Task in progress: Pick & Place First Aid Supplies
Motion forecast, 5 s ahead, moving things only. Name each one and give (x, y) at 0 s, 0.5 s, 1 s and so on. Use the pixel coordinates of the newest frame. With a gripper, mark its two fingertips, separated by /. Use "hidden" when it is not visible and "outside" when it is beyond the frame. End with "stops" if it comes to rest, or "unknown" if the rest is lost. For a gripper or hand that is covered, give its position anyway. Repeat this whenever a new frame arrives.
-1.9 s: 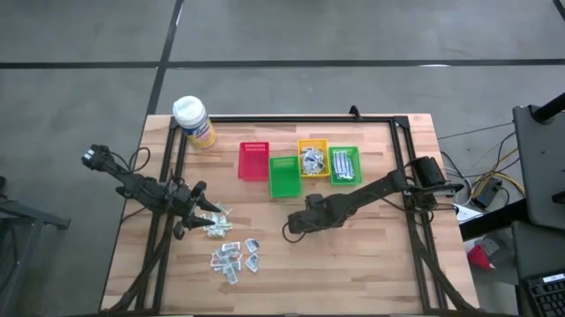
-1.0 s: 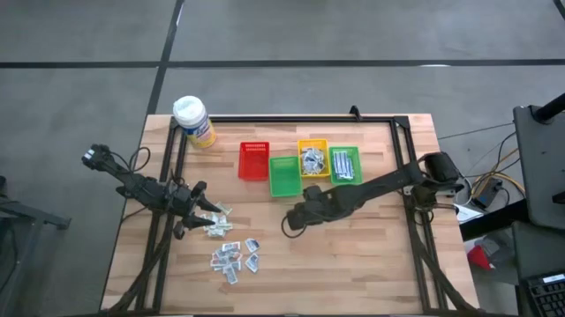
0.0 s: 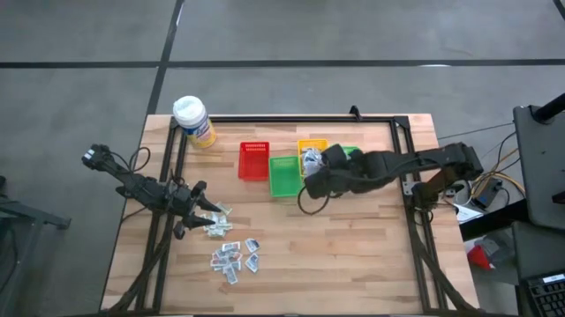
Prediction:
small white packet: (311, 174) (310, 165) (309, 159) (310, 159) stops
robot's left gripper: (220, 212)/(216, 223) (220, 212)/(216, 222) (220, 212)/(216, 222) (221, 208)/(217, 219) (221, 204)/(218, 215) (221, 202)/(219, 213) (221, 202)/(219, 213) (221, 202)/(219, 213) (219, 198)/(215, 208) (213, 191)/(208, 200) (216, 193)/(210, 202)
robot's right gripper: (321, 168)/(321, 168) (327, 144)/(327, 144) (327, 132)/(327, 132) (315, 139)/(315, 138) (314, 147)/(314, 147) (316, 152)/(316, 152) (316, 153)/(316, 153) (316, 151)/(319, 148) (317, 143)/(321, 140) (325, 142)/(328, 139) (330, 158)/(333, 156)

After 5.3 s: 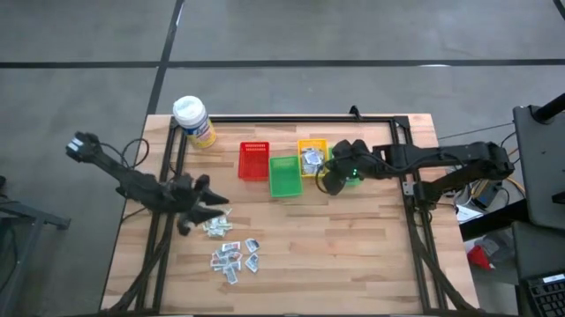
small white packet: (252, 245) (252, 245) (252, 245) (252, 245) (252, 245) (252, 245) (252, 245) (253, 246) (257, 245) (261, 236) (272, 216)
robot's left gripper: (230, 203)/(227, 214) (247, 220)/(247, 232) (255, 234)/(255, 246) (257, 243)/(258, 255) (253, 241)/(255, 252) (255, 233)/(256, 245) (255, 234)/(256, 245) (256, 236)/(257, 245) (258, 237)/(259, 239) (262, 231)/(262, 231) (273, 211)/(273, 211)
robot's right gripper: (326, 165)/(328, 163) (325, 172)/(326, 170) (326, 171)/(328, 169) (326, 172)/(328, 170) (326, 172)/(328, 170) (326, 172)/(328, 170) (326, 172)/(328, 170) (327, 173)/(328, 171) (328, 175)/(329, 173) (328, 175)/(329, 173) (326, 187)/(327, 185)

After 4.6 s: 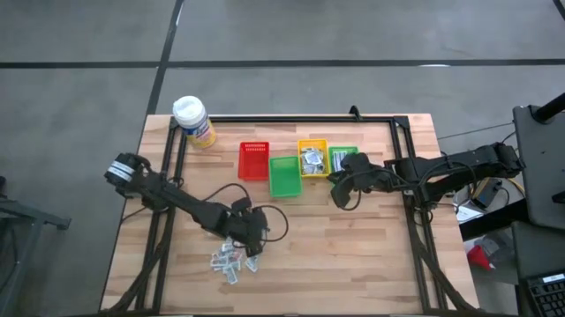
small white packet: (262, 234) (275, 209) (287, 185) (290, 164) (292, 160) (292, 157) (292, 155) (291, 154) (291, 154) (283, 147) (285, 150)
robot's left gripper: (265, 227)/(265, 227) (276, 204)/(276, 204) (284, 177)/(284, 177) (286, 157)/(286, 157) (286, 153)/(286, 153) (286, 152)/(286, 152) (286, 151)/(286, 151) (285, 151)/(285, 151) (285, 150)/(286, 151) (272, 135)/(280, 142) (274, 137)/(282, 145)
robot's right gripper: (327, 177)/(329, 175) (324, 189)/(325, 187) (310, 183)/(311, 181) (304, 167)/(308, 161) (301, 161)/(306, 153) (292, 161)/(296, 155) (289, 157)/(292, 153) (291, 155)/(291, 155) (291, 155)/(291, 155) (294, 154)/(294, 154) (301, 152)/(301, 152)

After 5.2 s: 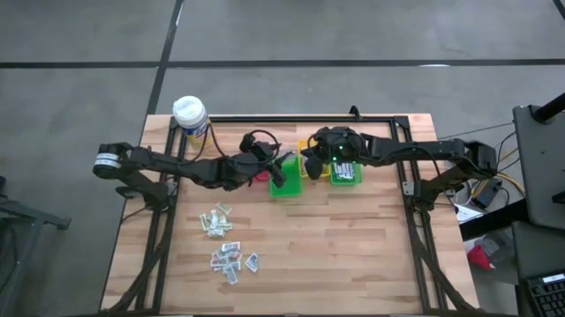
small white packet: (290, 155) (288, 181) stops
robot's left gripper: (278, 142)/(286, 150) (288, 140)/(294, 148) (274, 148)/(280, 157) (253, 145)/(260, 153) (236, 146)/(243, 153) stops
robot's right gripper: (301, 152)/(301, 152) (314, 149)/(314, 149) (312, 158)/(312, 158) (295, 163)/(295, 163) (286, 174)/(286, 174) (287, 182)/(286, 178) (286, 184)/(284, 177) (287, 182)/(285, 176) (288, 182)/(286, 176) stops

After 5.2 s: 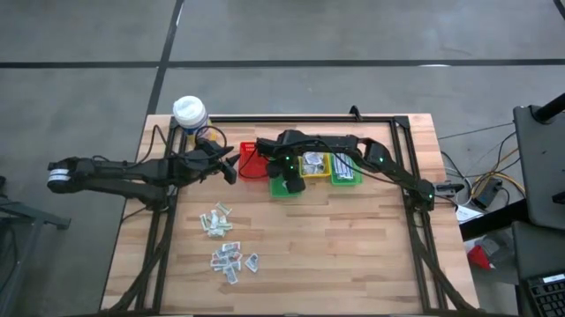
small white packet: (288, 182) (283, 174) hidden hidden hidden (313, 164) stops
robot's left gripper: (232, 146)/(239, 152) (232, 146)/(239, 152) (232, 146)/(239, 152) (232, 146)/(239, 152) (232, 146)/(239, 152) (232, 146)/(239, 152) (232, 146)/(239, 152) (232, 146)/(239, 152) (240, 158)/(245, 164) (244, 171)/(247, 178) (244, 197)/(244, 206)
robot's right gripper: (288, 180)/(288, 179) (284, 169)/(284, 169) (298, 147)/(298, 147) (311, 143)/(311, 143) (317, 153)/(317, 153) (316, 154)/(316, 153) (319, 156)/(321, 150) (320, 148)/(323, 142) (312, 172)/(315, 166) (291, 220)/(292, 213) (293, 234)/(293, 229)

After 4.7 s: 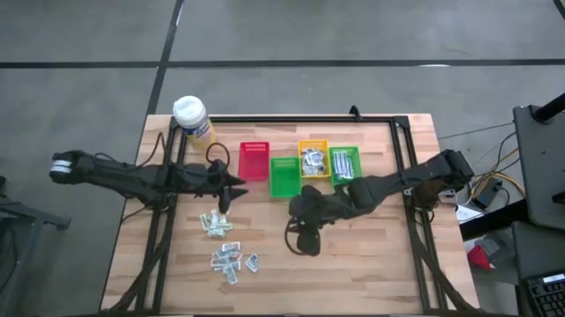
robot's left gripper: (245, 180)/(247, 188) (242, 203)/(243, 212) (246, 210)/(247, 220) (260, 222)/(262, 232) (269, 237)/(274, 247) (263, 253)/(269, 262) (256, 257)/(263, 265) (251, 261)/(260, 266) (255, 260)/(264, 264) (256, 264)/(265, 268) (260, 265)/(264, 267)
robot's right gripper: (288, 229)/(289, 223) (293, 234)/(293, 230) (306, 221)/(306, 218) (331, 211)/(331, 209) (352, 203)/(352, 200) (362, 200)/(361, 198) stops

